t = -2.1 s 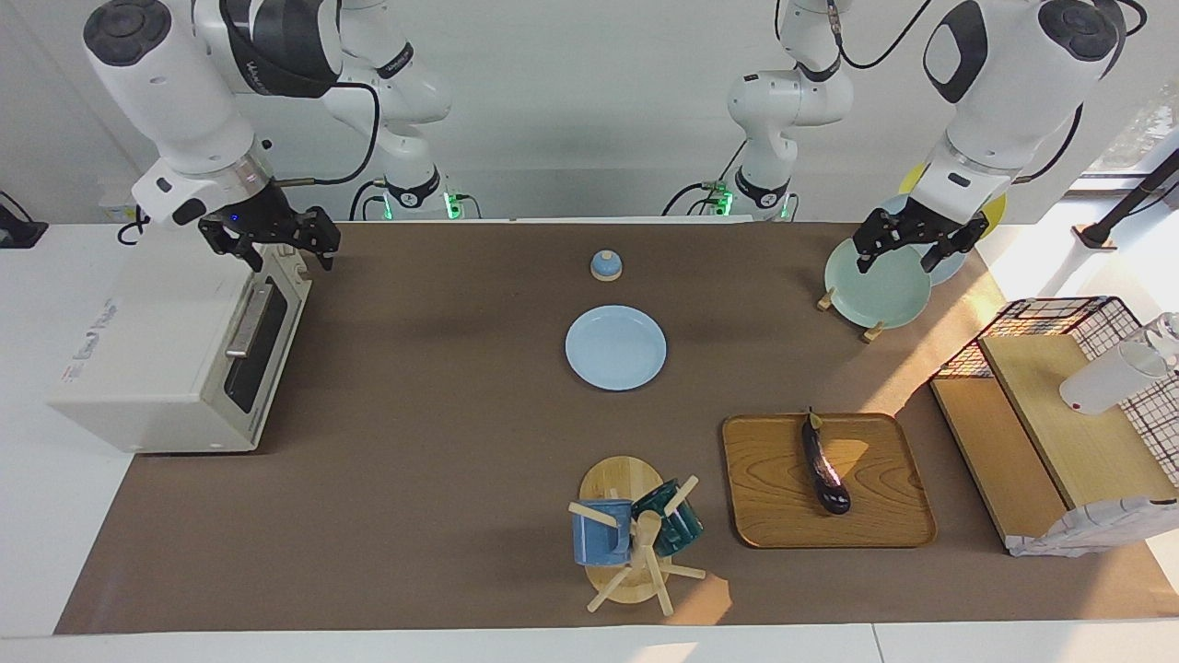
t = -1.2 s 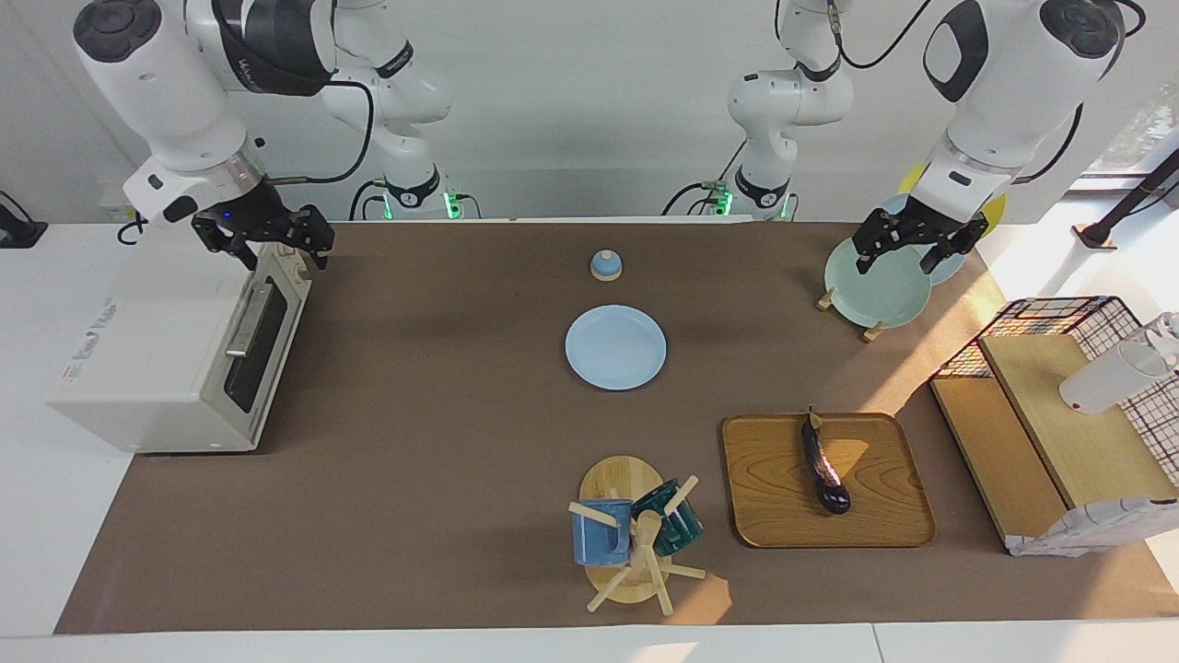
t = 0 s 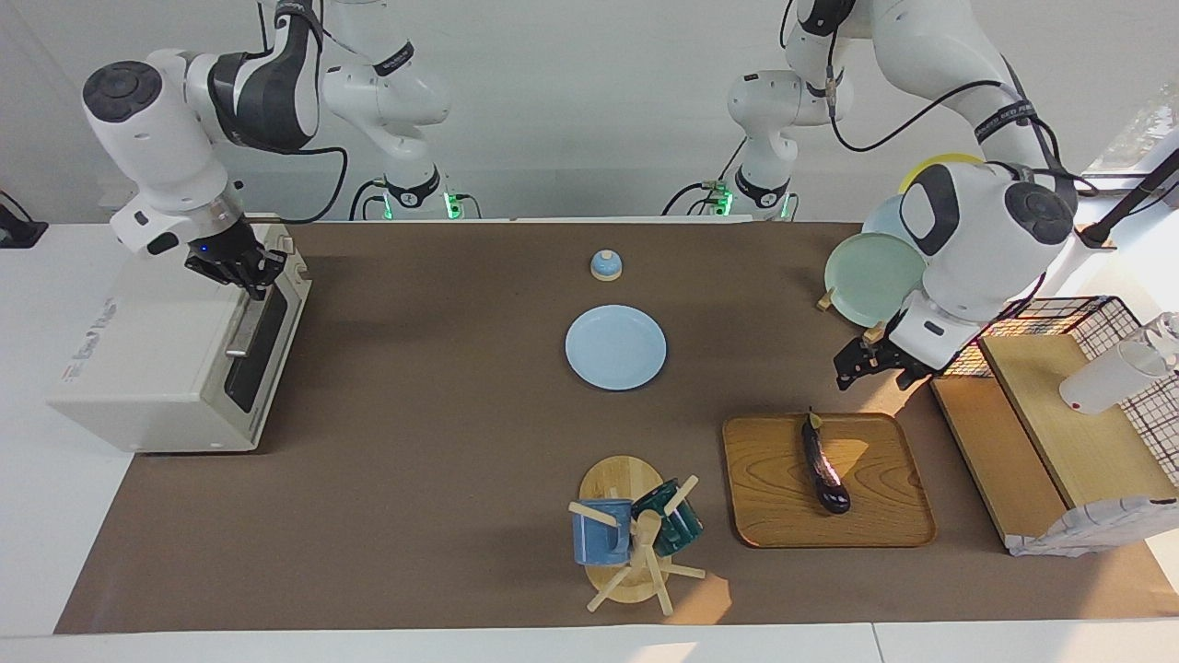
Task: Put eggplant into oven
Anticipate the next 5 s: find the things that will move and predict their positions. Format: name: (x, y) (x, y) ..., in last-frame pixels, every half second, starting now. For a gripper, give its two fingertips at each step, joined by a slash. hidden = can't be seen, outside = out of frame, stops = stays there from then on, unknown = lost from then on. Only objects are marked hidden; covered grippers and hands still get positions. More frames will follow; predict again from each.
purple eggplant: (825, 468) (825, 468) (825, 468) (825, 468) (823, 470) (827, 460) (770, 389) (667, 341) (615, 332) (616, 338) (617, 346)
oven door with glass window: (262, 348) (262, 348) (262, 348) (271, 349) (308, 364) (317, 372) stops
robot's left gripper: (846, 386)/(901, 385) (813, 447)/(866, 450) (800, 458)/(852, 462) (796, 460)/(841, 463) (806, 463)/(825, 465) (812, 452)/(828, 453) (766, 372)/(783, 373) (635, 331)/(651, 331) (599, 331)/(613, 331) (601, 335)/(616, 335) (607, 342)/(653, 341)
robot's right gripper: (258, 296)/(258, 296) (250, 303)/(251, 303) (253, 304)/(254, 304) (279, 309)/(279, 309) (356, 356)/(357, 356) (371, 370)/(371, 370) (375, 374)/(375, 374) (380, 373)/(404, 373) (364, 356)/(416, 355) (363, 356)/(416, 354) (372, 357)/(426, 353)

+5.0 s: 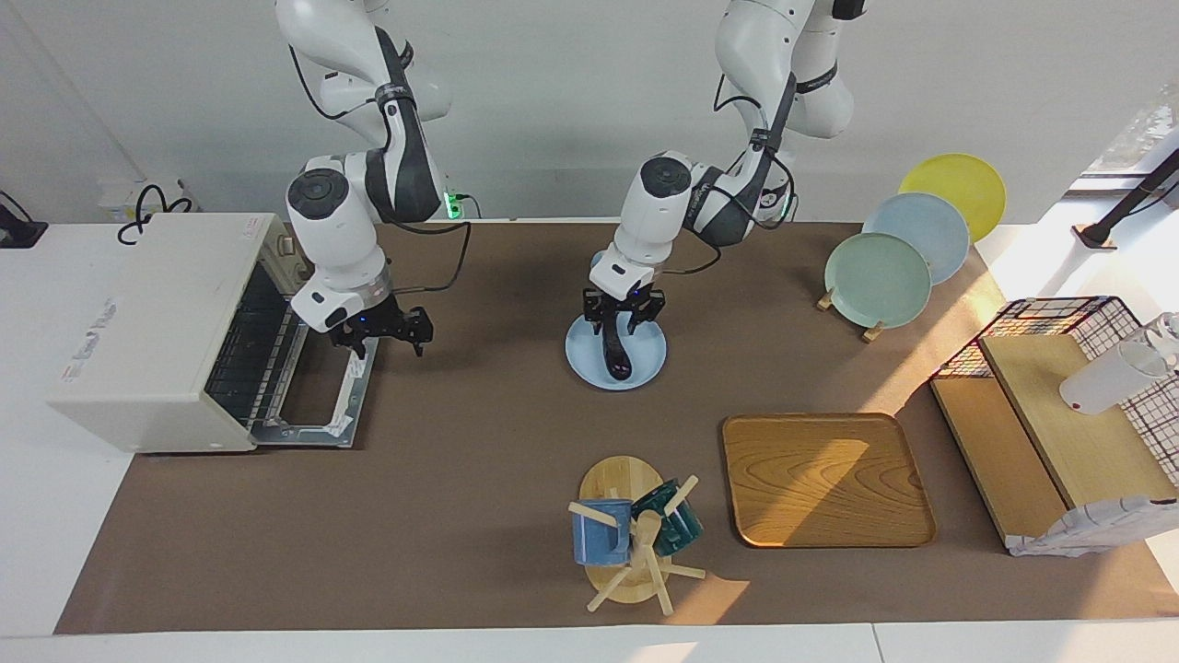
purple eggplant: (617, 346) (617, 346) (617, 346) (617, 346) (605, 343) (566, 350) (493, 360) (356, 362) (245, 359) (251, 361) (262, 361)
light blue plate: (615, 346) (615, 346) (615, 346) (615, 346) (608, 346) (567, 350) (489, 362) (368, 364) (266, 361) stops
robot's left gripper: (604, 341)/(649, 340) (722, 354)/(774, 353) (777, 351)/(830, 350) (831, 317)/(888, 315) (830, 276)/(887, 274) (848, 277)/(906, 275) stops
robot's right gripper: (371, 357)/(424, 353) (447, 344)/(500, 335) (622, 327)/(673, 322) (647, 345)/(693, 341) (648, 344)/(658, 343) (617, 338)/(618, 338) (498, 354)/(499, 354) (377, 349)/(378, 349) (314, 344)/(316, 344) (308, 343)/(328, 340) (359, 347)/(374, 344)

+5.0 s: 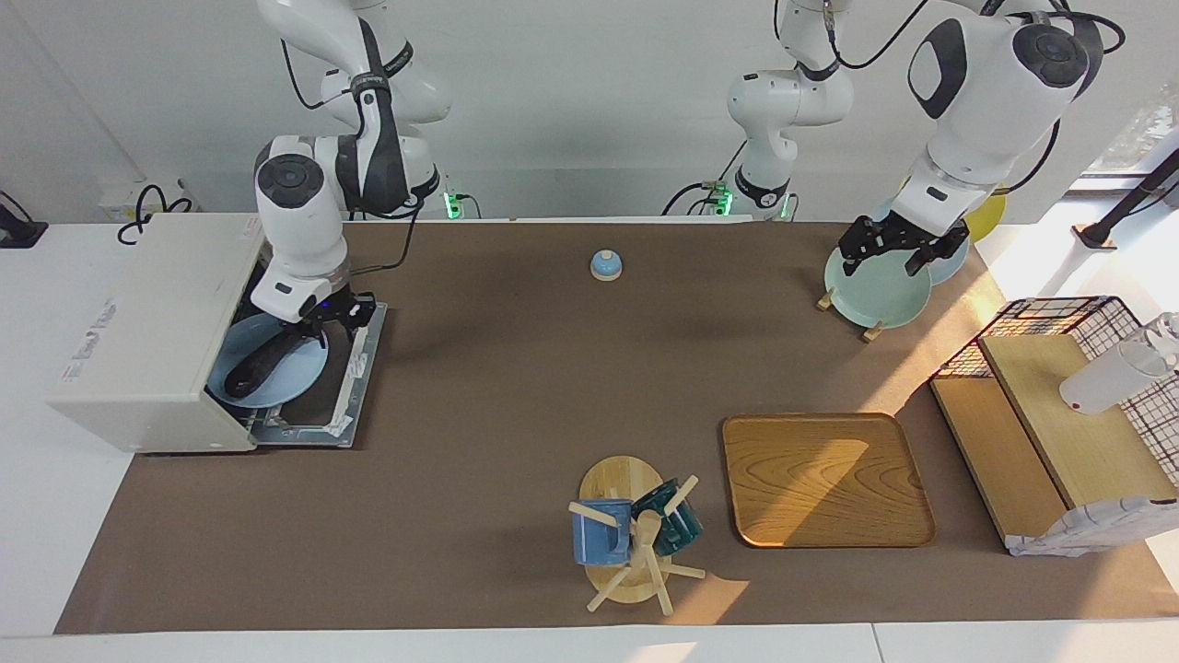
purple eggplant: (263, 361) (267, 361) (269, 363) (257, 357) (239, 352) hidden hidden hidden hidden hidden hidden
light blue plate: (269, 361) (267, 361) (267, 361) (260, 357) (233, 354) (210, 357) stops
oven door with glass window: (321, 374) (321, 374) (321, 374) (314, 368) (286, 354) (263, 348) stops
robot's right gripper: (368, 348)/(379, 346) (386, 375)/(387, 375) (374, 378)/(374, 378) (357, 368)/(358, 368) (281, 337)/(282, 337) (261, 307)/(261, 306) (272, 279)/(296, 274) (261, 287)/(324, 278) (280, 284)/(347, 276) (272, 282)/(338, 275) (260, 275)/(327, 269)

